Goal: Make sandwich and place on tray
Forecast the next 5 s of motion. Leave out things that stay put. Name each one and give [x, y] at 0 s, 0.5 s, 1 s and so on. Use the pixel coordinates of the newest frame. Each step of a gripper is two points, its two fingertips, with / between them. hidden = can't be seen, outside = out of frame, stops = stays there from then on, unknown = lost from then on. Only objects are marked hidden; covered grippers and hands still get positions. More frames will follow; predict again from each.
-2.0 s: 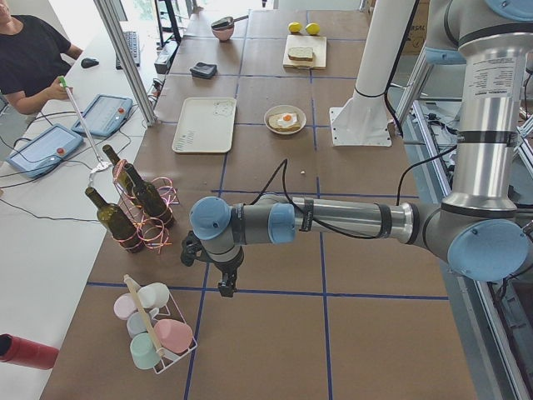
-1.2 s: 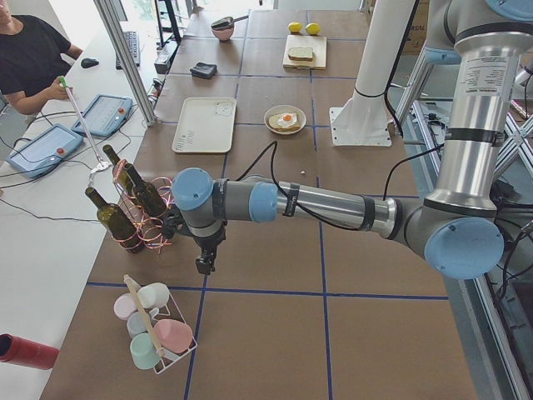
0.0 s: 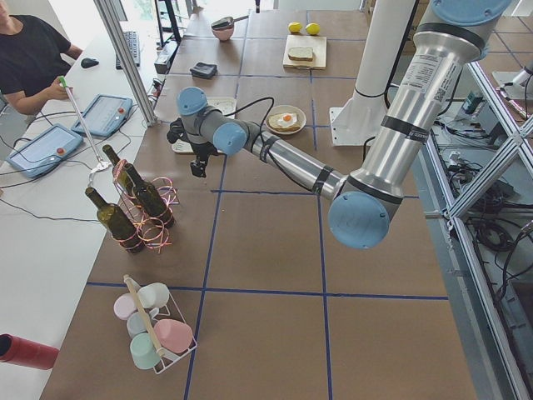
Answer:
plain bread slice: [301, 53] [301, 53] [301, 53] [301, 53] [301, 53] [301, 53] [301, 53] [300, 53] [297, 53] [285, 53] [282, 69]
robot's left gripper: [204, 176]/[215, 157] [214, 160]/[221, 140] [222, 151]/[227, 131] stops
robot's right gripper: [260, 16]/[260, 11] [273, 26]/[274, 22] [292, 40]/[292, 34] [300, 51]/[300, 44] [302, 53]/[302, 47] [303, 54]/[302, 50] [303, 54]/[302, 52] [302, 54]/[302, 53] [300, 51]/[299, 50] [288, 50]/[288, 50] [271, 62]/[271, 62]

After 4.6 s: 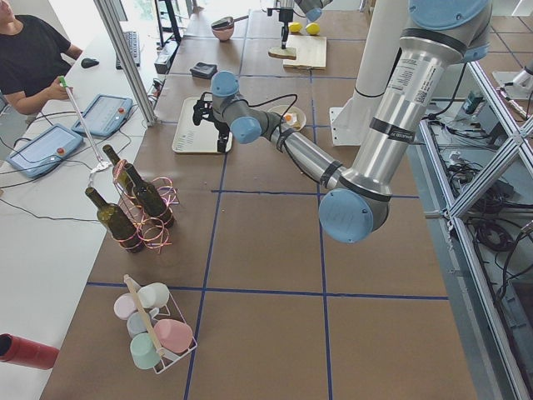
plain bread slice: [282, 53] [282, 73] [281, 93] [281, 111] stops
robot's left gripper: [223, 151]/[228, 131] [223, 151]/[228, 131] [223, 151]/[228, 131] [223, 151]/[228, 131] [223, 151]/[228, 131] [224, 150]/[229, 131] [240, 140]/[242, 122] [267, 137]/[267, 122] [281, 136]/[281, 128] [287, 138]/[286, 131] [288, 137]/[288, 133]
robot's right gripper: [285, 52]/[284, 52] [271, 67]/[271, 67] [276, 98]/[276, 97] [281, 108]/[280, 107] [282, 111]/[282, 110] [277, 107]/[276, 102] [261, 88]/[263, 81] [253, 67]/[253, 58] [248, 52]/[246, 44] [246, 44]/[245, 36] [246, 42]/[244, 34]

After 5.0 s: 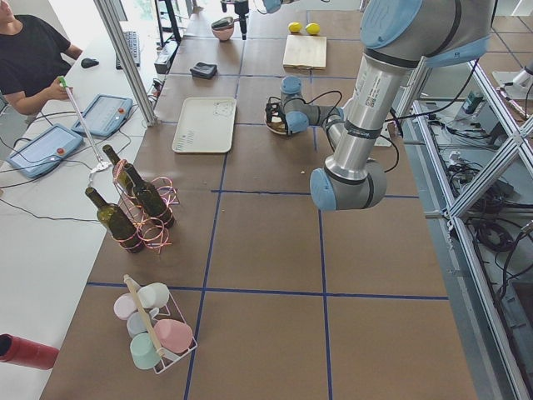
plain bread slice: [282, 115] [277, 112] [271, 110] [252, 111] [228, 113] [204, 115] [200, 116] stops
white plate with egg toast: [285, 120] [279, 116] [274, 113] [256, 113] [232, 116] [209, 118] [205, 119] stops
robot's left gripper: [288, 137]/[288, 133] [287, 133]/[287, 132] [279, 127]/[279, 126] [257, 121]/[257, 120] [237, 123]/[237, 123] [225, 126]/[225, 126] [220, 128]/[219, 128] [223, 130]/[217, 122] [231, 138]/[224, 120] [230, 158]/[231, 140] [219, 189]/[227, 171]
robot's right gripper: [246, 41]/[244, 34] [247, 39]/[245, 31] [248, 33]/[245, 26] [253, 25]/[250, 17] [258, 19]/[255, 12] [259, 18]/[256, 11] [259, 17]/[256, 10] [258, 16]/[256, 9] [259, 15]/[257, 8] [266, 10]/[266, 4] [265, 6]/[266, 1]

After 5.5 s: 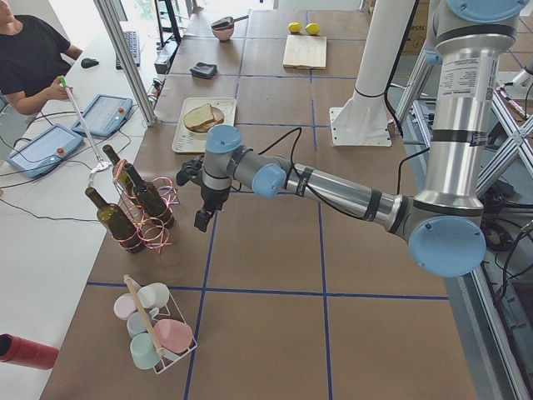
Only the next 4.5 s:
robot's left gripper: [203, 230]/[218, 210] [204, 265]/[218, 241] [212, 281]/[222, 254] [219, 279]/[227, 250] [230, 287]/[236, 257] stops

